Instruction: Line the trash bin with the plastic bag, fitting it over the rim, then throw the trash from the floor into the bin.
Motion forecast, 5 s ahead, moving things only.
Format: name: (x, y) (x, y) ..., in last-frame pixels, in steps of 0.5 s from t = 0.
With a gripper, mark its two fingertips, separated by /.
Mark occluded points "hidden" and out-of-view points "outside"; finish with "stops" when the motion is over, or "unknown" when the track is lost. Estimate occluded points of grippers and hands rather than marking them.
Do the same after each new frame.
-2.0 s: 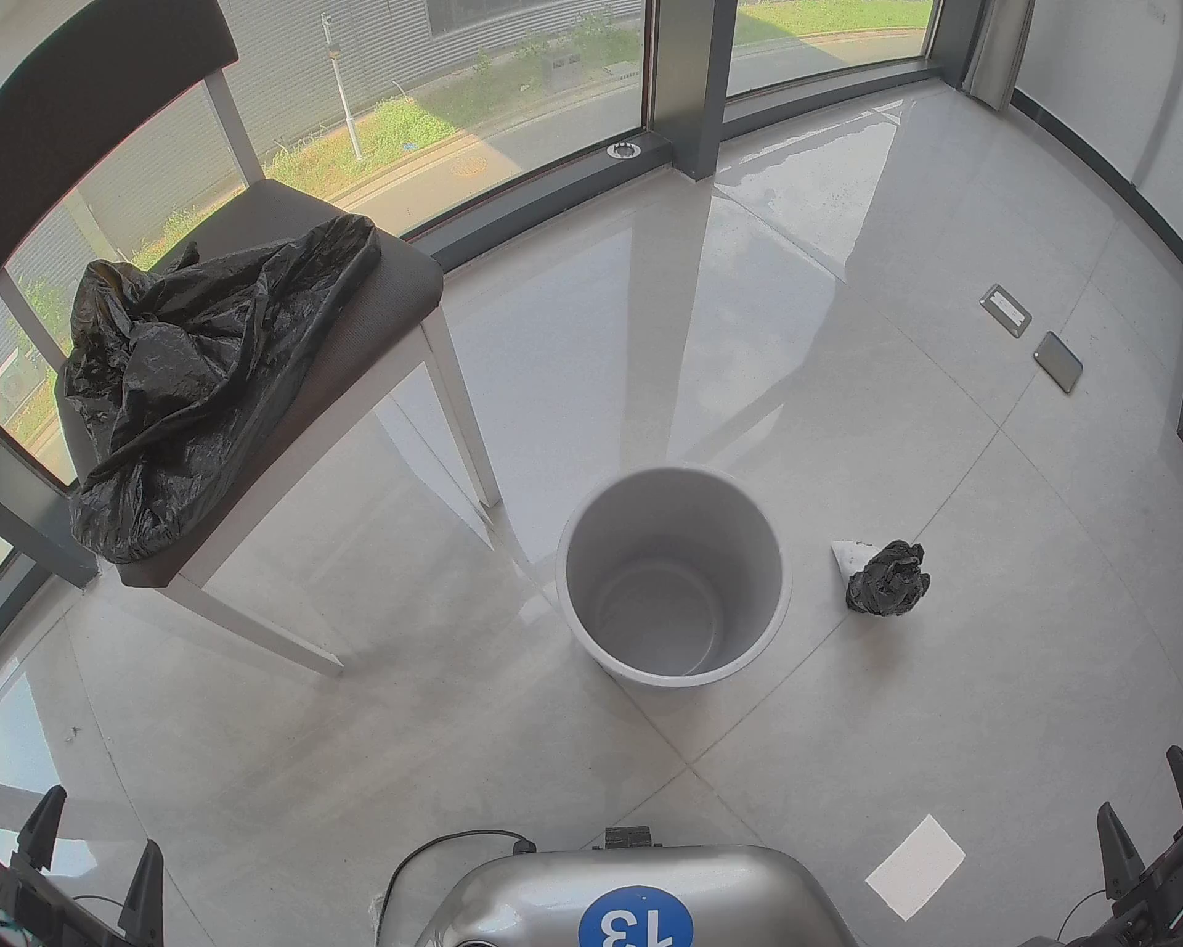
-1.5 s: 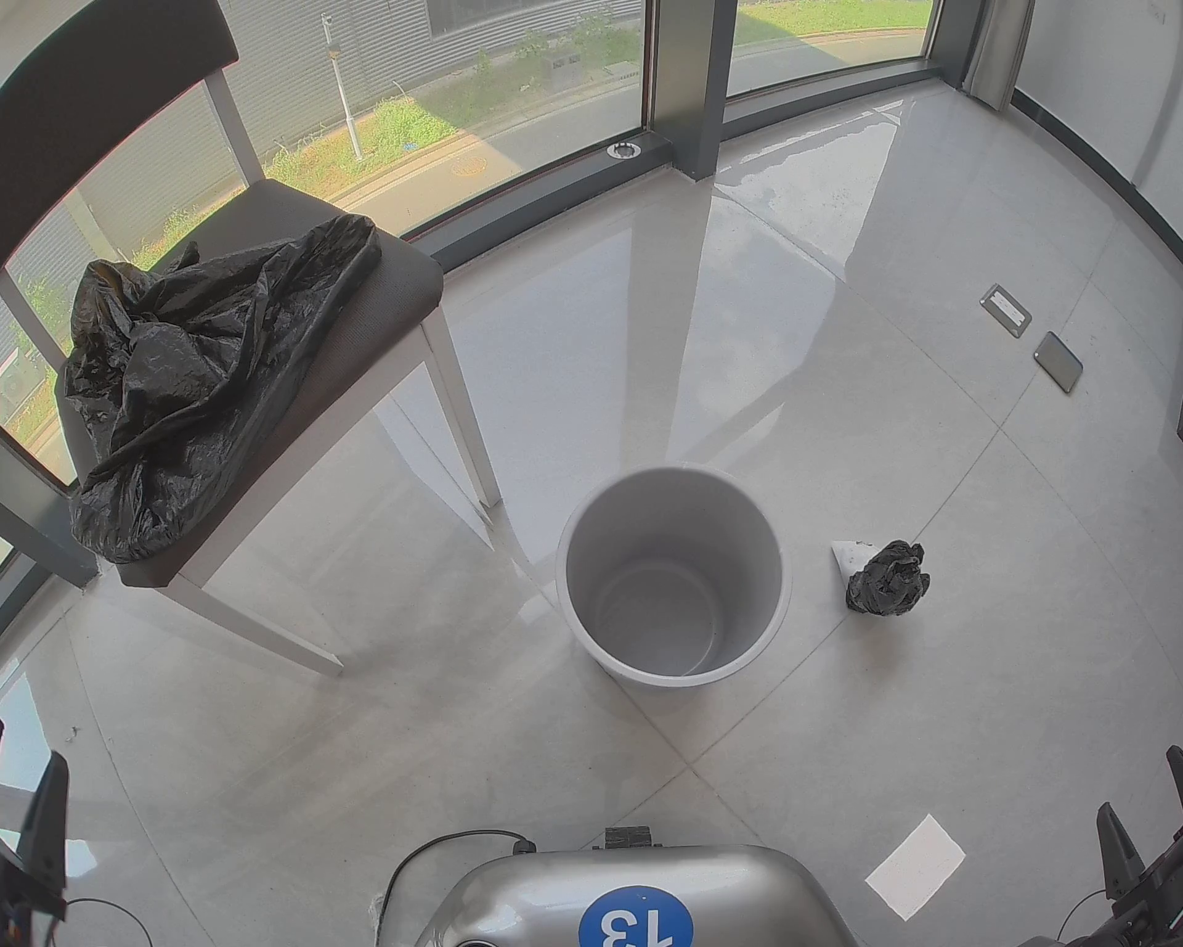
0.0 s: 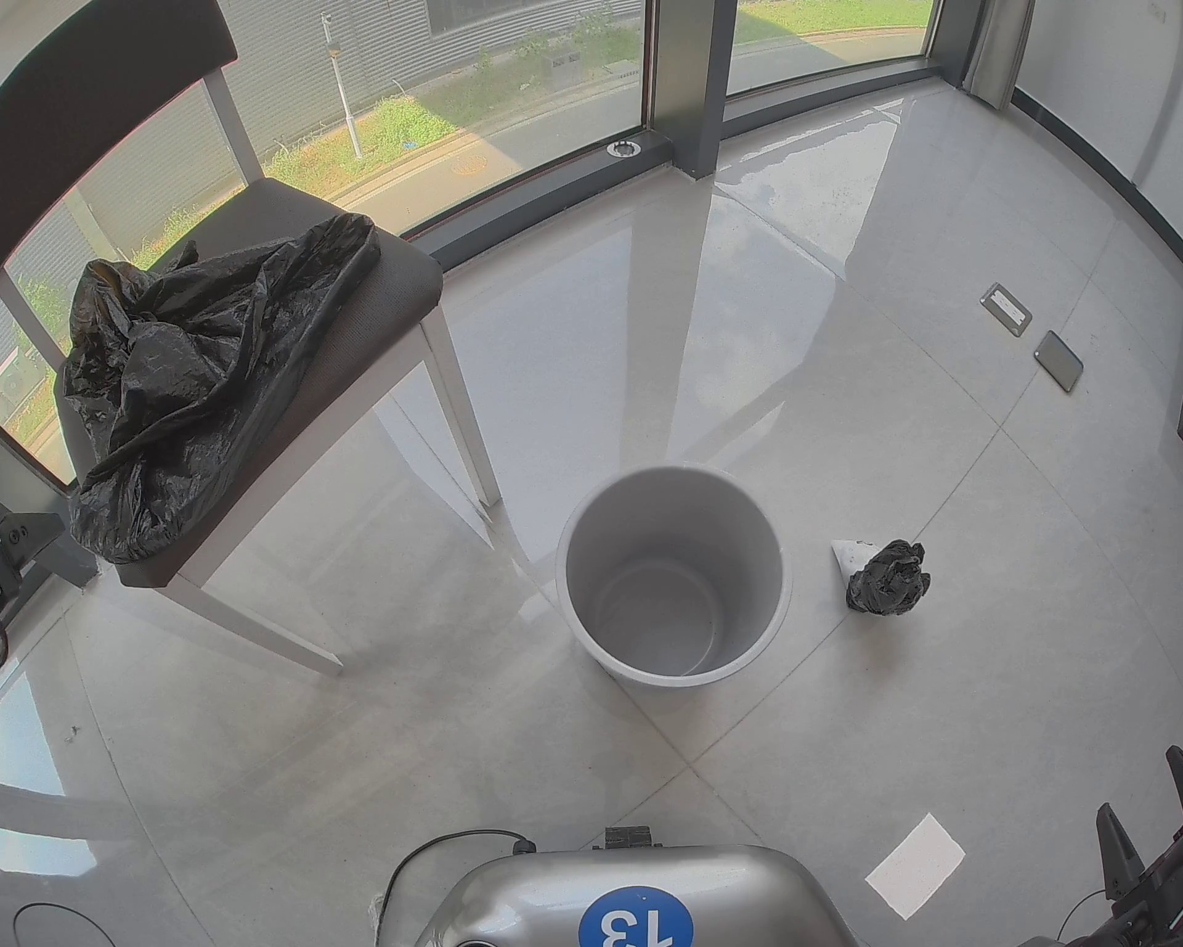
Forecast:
black plastic bag: (200, 370) (200, 370) (200, 370) (200, 369) (200, 366) (198, 363) (194, 362) (195, 367) (208, 384) (233, 411) (272, 380)
robot's left gripper: (7, 598)/(62, 530) (42, 586)/(87, 511) (81, 566)/(119, 485) (91, 550)/(118, 494) (103, 531)/(105, 527) (86, 506)/(87, 502) (76, 496)/(78, 493) (83, 502)/(85, 499) (102, 490)/(104, 486) (170, 491)/(172, 488) (198, 410)/(201, 413)
robot's right gripper: (1109, 802)/(1171, 751) (1109, 802)/(1172, 751) (1109, 802)/(1173, 750) (1108, 803)/(1173, 750) (1109, 802)/(1173, 750) (1110, 801)/(1172, 751) (1110, 802)/(1172, 751) (1108, 803)/(1171, 751) (1148, 776)/outside (1144, 688)/(1173, 659) (1101, 612)/(1139, 601)

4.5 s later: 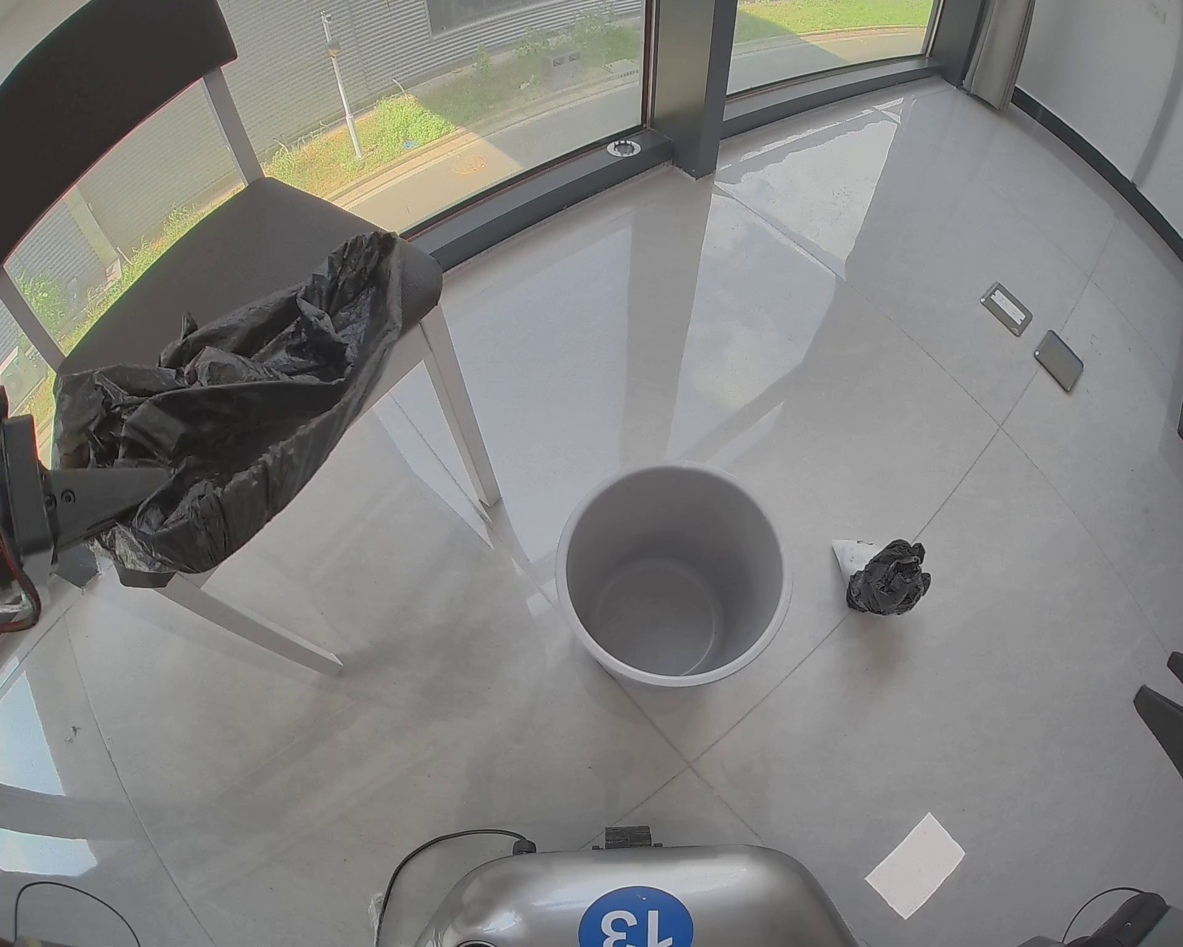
black plastic bag: (233, 411) (272, 380) (310, 348) (415, 298) (480, 298) (486, 290) (492, 287) (477, 285) (485, 289) (502, 328) (612, 449)
robot's left gripper: (170, 491)/(172, 488) (198, 410)/(201, 413) (221, 140)/(224, 138) outside outside outside outside outside outside outside (598, 90)/(607, 84)
robot's right gripper: (1144, 688)/(1173, 659) (1101, 612)/(1139, 601) (1047, 532)/(1094, 537) (976, 507)/(1026, 510) (871, 516)/(929, 504) (741, 537)/(813, 509) (618, 519)/(705, 489) (539, 475)/(633, 455) (551, 470)/(583, 463) (603, 520)/(608, 519) (780, 741)/(784, 738)

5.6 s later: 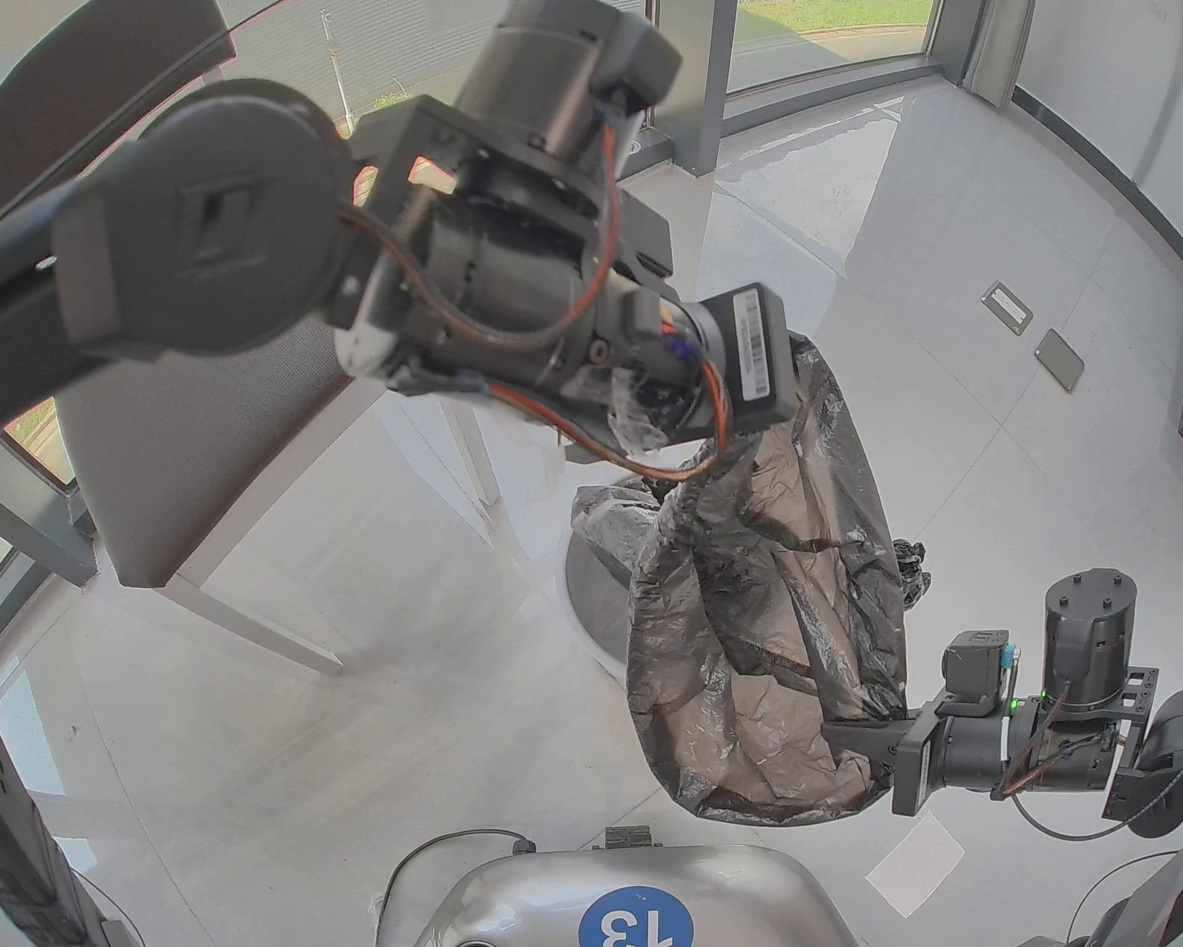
black plastic bag: (758, 592) (739, 603) (726, 583) (702, 562) (692, 559) (697, 588) (688, 601) (712, 579) (715, 572) (726, 560) (723, 550)
gray round trash bin: (671, 577) (671, 577) (671, 577) (671, 577) (671, 577) (667, 581) (662, 580) (695, 551) stops
robot's left gripper: (762, 428)/(769, 426) (705, 508)/(711, 507) (630, 507)/(635, 506) (578, 524)/(583, 523) (561, 530)/(565, 529) (560, 618)/(564, 618) (537, 663)/(541, 662) (562, 638)/(566, 637) (558, 608)/(563, 607) (555, 576)/(583, 567) (486, 579)/(585, 547)
robot's right gripper: (826, 729)/(829, 727) (809, 695)/(813, 692) (828, 636)/(831, 634) (816, 578)/(819, 576) (788, 550)/(791, 548) (812, 537)/(816, 536) (804, 528)/(807, 527) (811, 537)/(814, 535) (833, 522)/(836, 521) (850, 516)/(853, 515) (854, 495)/(857, 494)

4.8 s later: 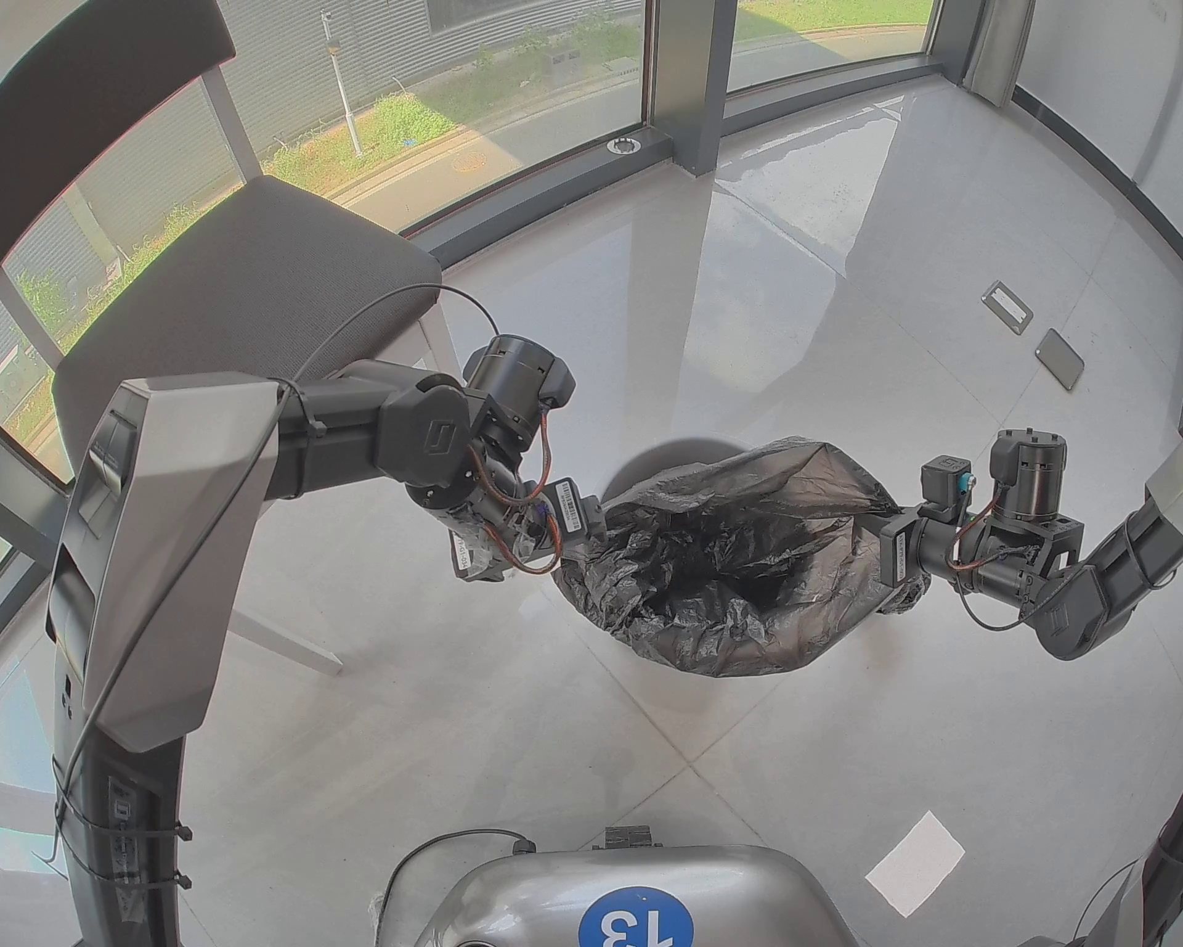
black plastic bag: (725, 559) (721, 536) (719, 531) (714, 532) (701, 543) (693, 549) stops
robot's left gripper: (507, 576)/(604, 545) (448, 582)/(553, 551) (399, 568)/(512, 536) (400, 567)/(514, 536) (400, 575)/(516, 546) (417, 580)/(534, 561) (516, 561)/(611, 581) (581, 525)/(668, 560) (499, 648)/(604, 702) (439, 734)/(566, 818) (478, 595)/(614, 650)
robot's right gripper: (855, 513)/(859, 511) (845, 458)/(848, 457) (839, 444)/(842, 442) (827, 429)/(830, 428) (794, 446)/(857, 418) (823, 468)/(887, 435) (918, 582)/(981, 529) (966, 621)/(1028, 548) (972, 640)/(1035, 560) (978, 676)/(1041, 591) (987, 685)/(1052, 599)

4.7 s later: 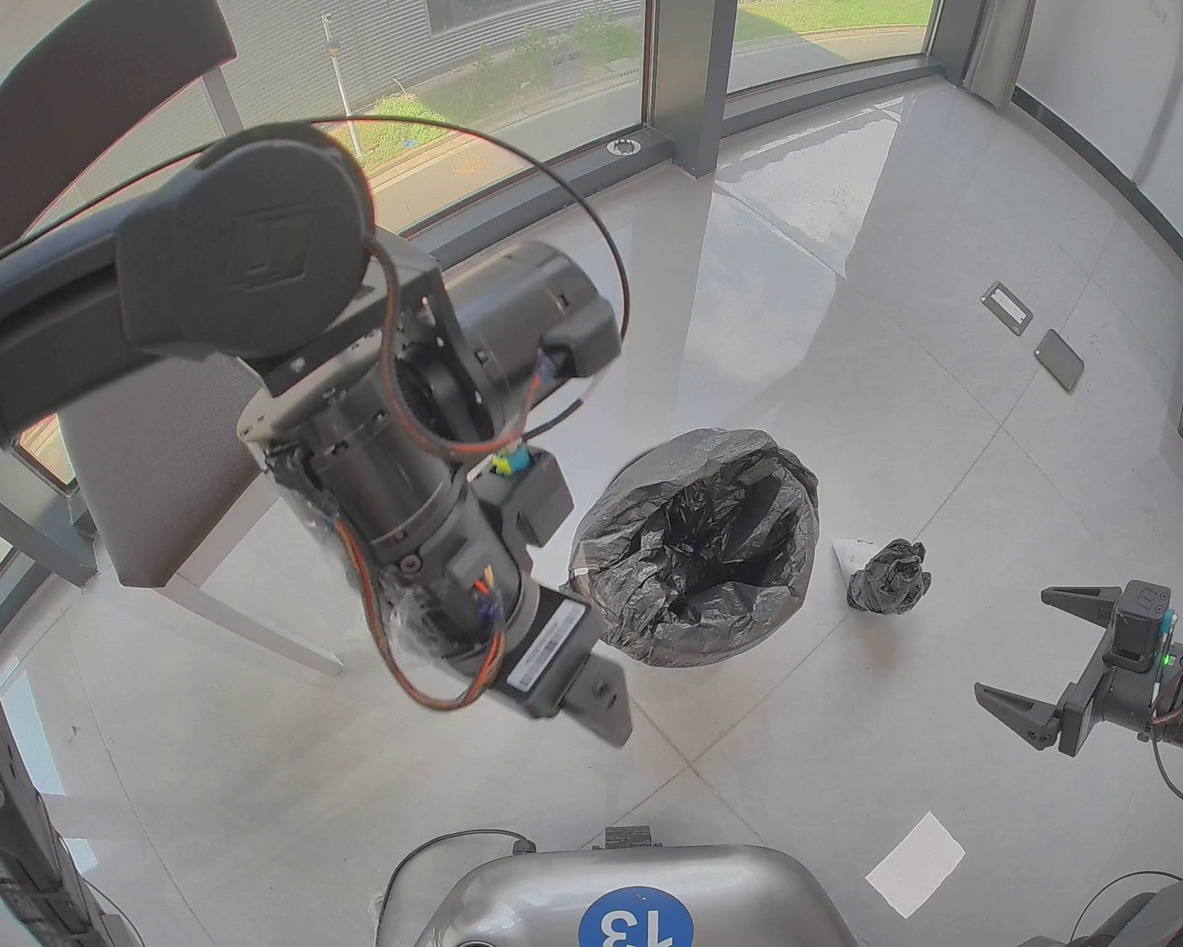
robot's left gripper: (480, 678)/(614, 750) (451, 583)/(588, 638) (400, 550)/(535, 597) (386, 530)/(522, 572) (394, 530)/(530, 571) (468, 441)/(610, 465) outside (583, 98)/(724, 70) (633, 281)/(749, 337) (643, 366)/(734, 443) (645, 376)/(728, 447)
robot's right gripper: (980, 685)/(1044, 598) (1015, 659)/(1081, 579) (1095, 721)/(1160, 666) (1105, 803)/(1158, 752) (1111, 804)/(1163, 751) (1111, 804)/(1163, 751) (1111, 804)/(1163, 751) (1111, 804)/(1163, 751) (1111, 804)/(1163, 751) (1109, 805)/(1164, 750) (1107, 807)/(1170, 743)

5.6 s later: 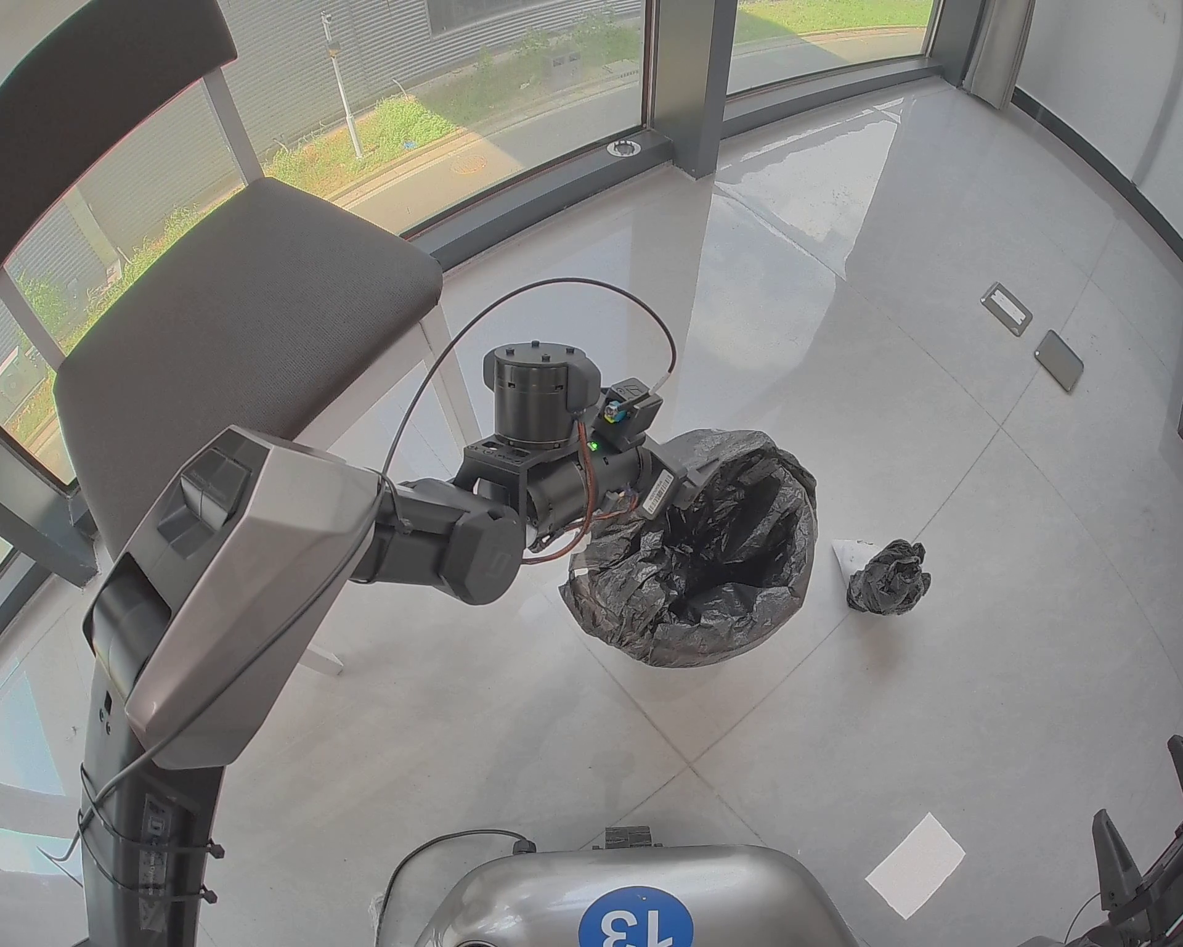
robot's left gripper: (641, 398)/(717, 464) (637, 415)/(710, 479) (640, 427)/(710, 490) (669, 459)/(675, 465) (640, 442)/(644, 444) (591, 428)/(594, 430) (583, 432)/(587, 434) (542, 414)/(617, 458) (528, 398)/(609, 443) (509, 373)/(598, 416) (492, 335)/(588, 378)
robot's right gripper: (1105, 809)/(1172, 741) (1103, 811)/(1174, 739) (1103, 811)/(1173, 739) (1101, 813)/(1172, 740) (1101, 813)/(1172, 741) (1100, 816)/(1170, 741) (1097, 818)/(1168, 743) (1100, 814)/(1169, 743) (1140, 730)/outside (1087, 531)/(1144, 510) (973, 457)/(1032, 439)

